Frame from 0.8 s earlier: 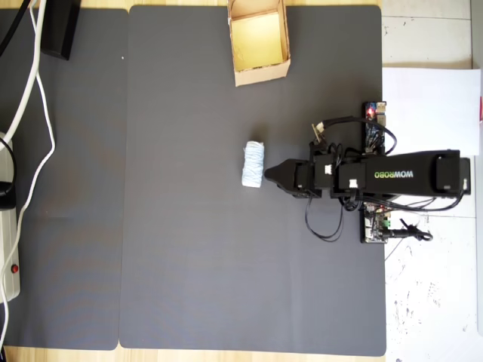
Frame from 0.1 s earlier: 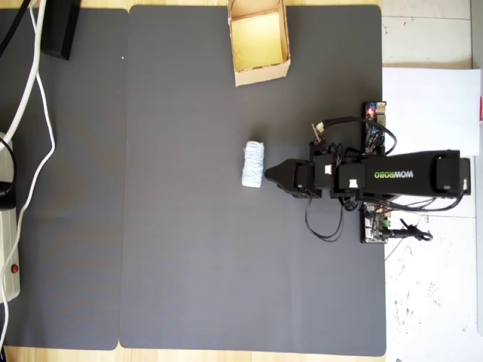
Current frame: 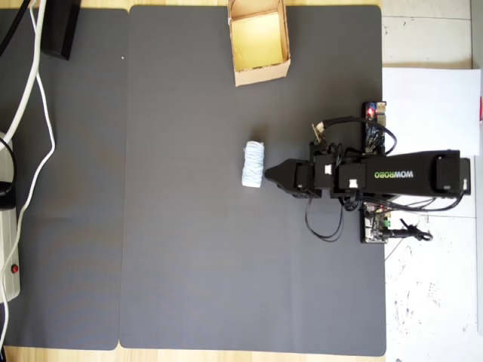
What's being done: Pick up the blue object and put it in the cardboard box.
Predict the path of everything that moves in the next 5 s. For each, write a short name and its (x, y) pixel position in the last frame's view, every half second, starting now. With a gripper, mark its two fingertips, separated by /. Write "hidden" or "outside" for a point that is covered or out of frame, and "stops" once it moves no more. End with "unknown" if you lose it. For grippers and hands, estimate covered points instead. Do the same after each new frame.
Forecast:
black robot gripper: (265, 173)/(267, 177) (265, 173)/(267, 177) (265, 173)/(267, 177) (264, 170)/(269, 177) (262, 162)/(280, 177) (258, 159)/(288, 175) (248, 157)/(277, 170) (243, 158)/(266, 166) (245, 162)/(264, 166) (242, 163)/(260, 168) (237, 149)/(254, 158)

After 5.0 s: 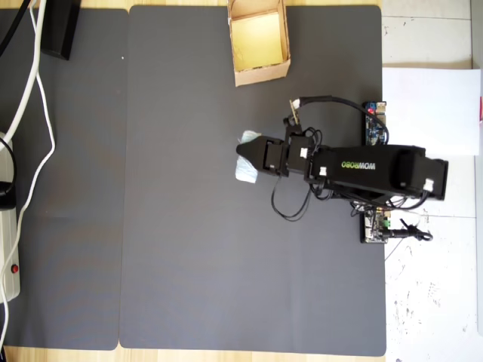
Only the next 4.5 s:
light blue twine spool: (249, 156) (252, 69) (254, 38) (251, 32) (272, 17) stops
black robot gripper: (237, 149)/(254, 158) (246, 49)/(256, 74) (250, 16)/(258, 44) (251, 5)/(256, 44) (252, 0)/(254, 32) (236, 81)/(243, 103) (246, 127)/(251, 139) (257, 173)/(259, 175) (264, 176)/(266, 176) (264, 176)/(266, 176)

